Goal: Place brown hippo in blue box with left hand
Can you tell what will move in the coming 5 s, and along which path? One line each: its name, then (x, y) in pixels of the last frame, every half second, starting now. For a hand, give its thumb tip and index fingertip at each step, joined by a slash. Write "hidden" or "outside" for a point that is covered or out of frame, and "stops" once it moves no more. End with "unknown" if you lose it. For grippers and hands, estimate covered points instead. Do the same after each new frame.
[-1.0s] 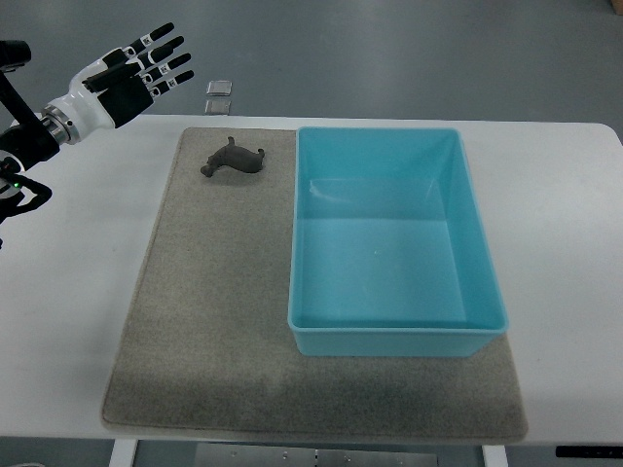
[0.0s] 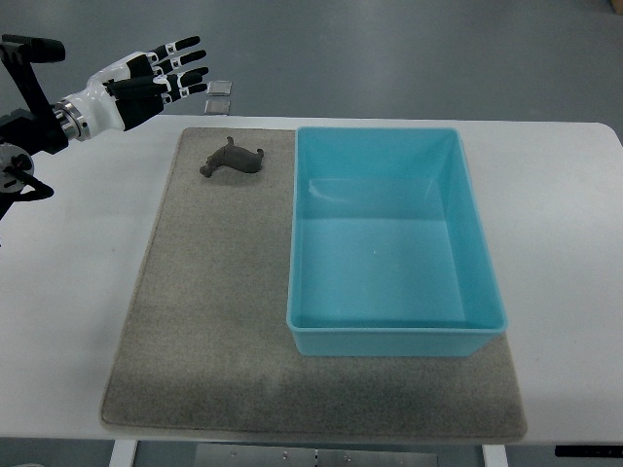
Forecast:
brown toy hippo: (235, 159) (235, 159) (235, 159) (235, 159) (235, 158) (236, 157) (236, 156) (237, 147) (227, 100) (281, 121) (341, 173)
black and white robot hand: (201, 78)/(199, 39) (208, 118)/(209, 54) (219, 156)/(234, 90) (225, 170)/(244, 105) (230, 170)/(248, 118) (235, 168)/(251, 130) (239, 166)/(254, 142) (241, 158)/(253, 137) (232, 111)/(247, 88) (281, 137)/(305, 113) (339, 190)/(365, 168)

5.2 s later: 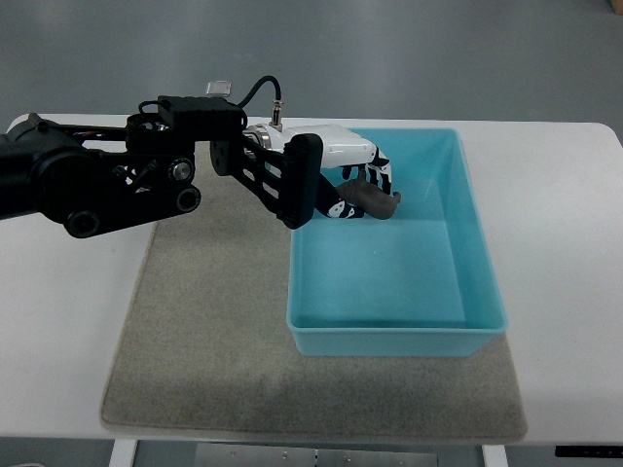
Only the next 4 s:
brown toy hippo: (366, 197) (371, 213) (368, 227) (366, 237) stops
black and white robot hand: (362, 213)/(388, 193) (368, 227)/(402, 200) (352, 179)/(372, 119) (319, 133)/(324, 56) (231, 103)/(229, 57) (175, 92)/(180, 59) (146, 71)/(156, 47) (158, 79)/(168, 57) (155, 76)/(165, 55)

